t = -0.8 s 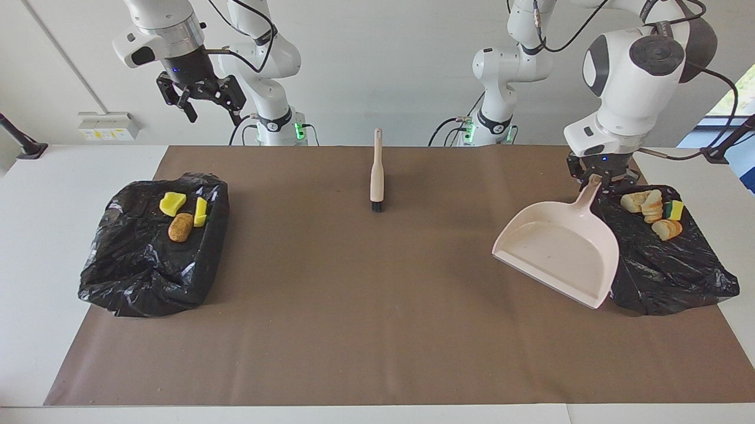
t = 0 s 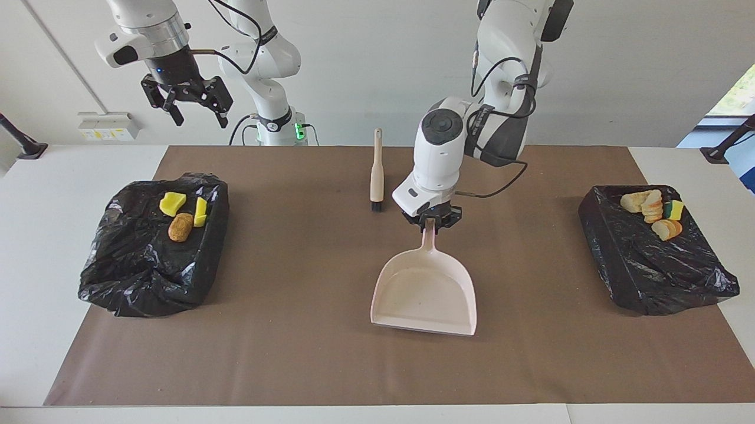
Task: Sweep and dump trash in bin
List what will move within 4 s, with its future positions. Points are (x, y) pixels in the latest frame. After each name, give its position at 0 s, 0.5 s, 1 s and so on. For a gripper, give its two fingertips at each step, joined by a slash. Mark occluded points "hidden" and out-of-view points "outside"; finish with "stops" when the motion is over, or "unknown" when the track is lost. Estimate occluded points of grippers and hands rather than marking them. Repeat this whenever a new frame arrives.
pink dustpan: (425, 289) (392, 297) (382, 296) stops
robot's left gripper: (425, 230)/(437, 231) (387, 243)/(398, 243) (381, 242)/(392, 242) (374, 244)/(400, 246) (419, 238)/(456, 242) (486, 211)/(527, 215) (545, 150)/(590, 154) (586, 111)/(634, 115) (598, 106)/(644, 110)

